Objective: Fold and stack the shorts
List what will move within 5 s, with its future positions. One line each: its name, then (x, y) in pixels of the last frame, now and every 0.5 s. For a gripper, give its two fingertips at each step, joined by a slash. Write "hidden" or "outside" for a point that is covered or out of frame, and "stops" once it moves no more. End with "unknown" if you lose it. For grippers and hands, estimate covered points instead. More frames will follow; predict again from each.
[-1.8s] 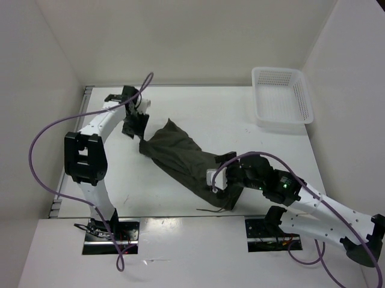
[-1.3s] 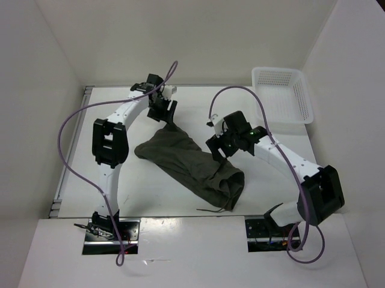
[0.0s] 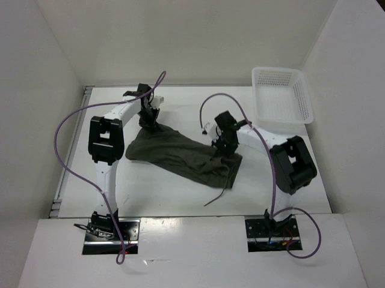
dark olive shorts: (182, 155) (180, 135) (180, 135) (180, 135) (180, 135) (180, 135) (178, 136) (176, 136) stops
robot's left gripper: (154, 132)/(154, 132) (146, 126)/(146, 126) (146, 125)/(146, 125) (146, 125)/(146, 125) (146, 125)/(146, 125) (146, 125)/(146, 125) (146, 125)/(146, 125) (145, 122)/(145, 122) (138, 121)/(153, 122) (127, 119)/(142, 119) (125, 132)/(137, 132)
robot's right gripper: (227, 154)/(227, 154) (211, 110)/(224, 102) (210, 118)/(222, 112) (210, 130)/(221, 125) (214, 123)/(224, 118) (209, 133)/(219, 128) (215, 136)/(215, 136) (228, 153)/(228, 153) (223, 152)/(236, 144) (212, 135)/(227, 134) (215, 139)/(226, 139)

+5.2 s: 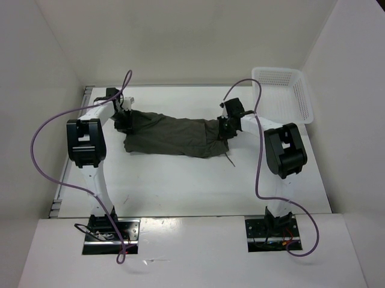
dark olive shorts: (173, 136) (179, 143) (179, 143) (179, 143) (179, 142) stops
robot's left gripper: (131, 134)/(133, 134) (124, 134)/(136, 133) (127, 135)/(136, 134) (136, 136)/(136, 136) (134, 117)/(134, 117) (133, 125)/(133, 125) (123, 121)/(138, 119) (126, 149)/(140, 145) (137, 153)/(139, 153) (134, 158)/(134, 158) (129, 156)/(138, 154)
robot's right gripper: (219, 139)/(219, 139) (225, 145)/(226, 145) (226, 146)/(226, 146) (226, 146)/(227, 146) (226, 146)/(227, 146) (226, 145)/(227, 145) (217, 144)/(230, 141) (216, 130)/(231, 129) (221, 130)/(232, 130) (226, 122)/(227, 122) (215, 129)/(230, 127)

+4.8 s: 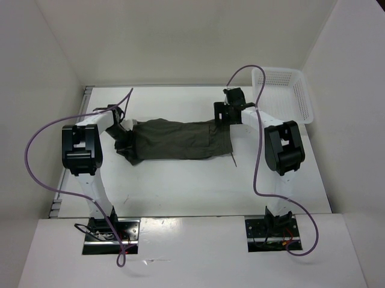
dark olive shorts: (179, 140) (177, 140) (176, 140) (177, 140) (187, 136) (198, 130) (196, 131) (191, 134) stops
robot's left gripper: (131, 158)/(136, 158) (128, 150)/(140, 147) (122, 146)/(135, 145) (128, 147)/(131, 146) (142, 147)/(142, 147) (169, 138)/(169, 138) (182, 136)/(182, 136) (174, 138)/(174, 138) (154, 132)/(162, 132) (150, 107)/(161, 108) (163, 124)/(171, 124)
robot's right gripper: (216, 123)/(231, 123) (213, 139)/(229, 138) (218, 142)/(220, 142) (215, 140)/(225, 141) (227, 137)/(228, 137) (238, 112)/(238, 111) (200, 122)/(201, 121) (178, 131)/(186, 127) (161, 121)/(169, 116) (186, 137)/(193, 131) (179, 142)/(189, 132)

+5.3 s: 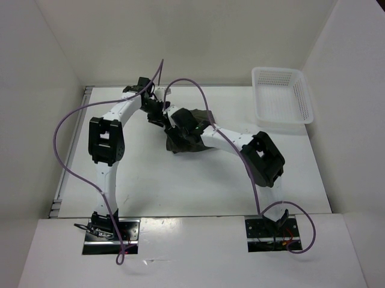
dark olive shorts: (191, 132) (192, 131) (193, 132) (194, 133) (193, 134) (193, 134) (193, 134) (194, 131) (199, 125) stops
robot's left gripper: (164, 126)/(172, 127) (174, 131)/(174, 131) (175, 122)/(175, 122) (176, 125)/(176, 125) (164, 115)/(174, 116) (174, 110)/(186, 113) (176, 123)/(181, 124) (180, 121)/(180, 121) (176, 116)/(176, 116) (169, 107)/(180, 109) (170, 115)/(176, 117)
robot's right gripper: (177, 142)/(187, 133) (182, 136)/(185, 133) (182, 131)/(182, 131) (171, 154)/(179, 143) (186, 129)/(196, 123) (206, 152)/(216, 152) (203, 158)/(214, 159) (208, 155)/(208, 155) (222, 141)/(223, 141) (221, 147)/(229, 144) (210, 98)/(222, 98)

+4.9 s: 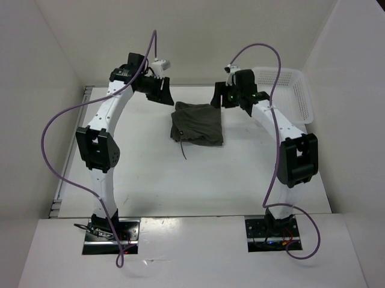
robot's left gripper: (168, 103)/(175, 105) (174, 132)/(184, 134) (180, 138)/(186, 139) (182, 139)/(187, 139) (182, 134)/(189, 135) (187, 133)/(187, 133) (175, 133)/(178, 133) (170, 130)/(181, 132) (139, 106)/(155, 109) (83, 119)/(103, 116) (82, 117)/(103, 114)
robot's right gripper: (211, 104)/(223, 103) (212, 111)/(224, 112) (209, 112)/(222, 114) (210, 114)/(220, 116) (210, 114)/(219, 116) (214, 114)/(217, 115) (210, 108)/(220, 111) (206, 96)/(221, 96) (232, 84)/(252, 78) (281, 101)/(306, 101) (286, 107)/(312, 110)

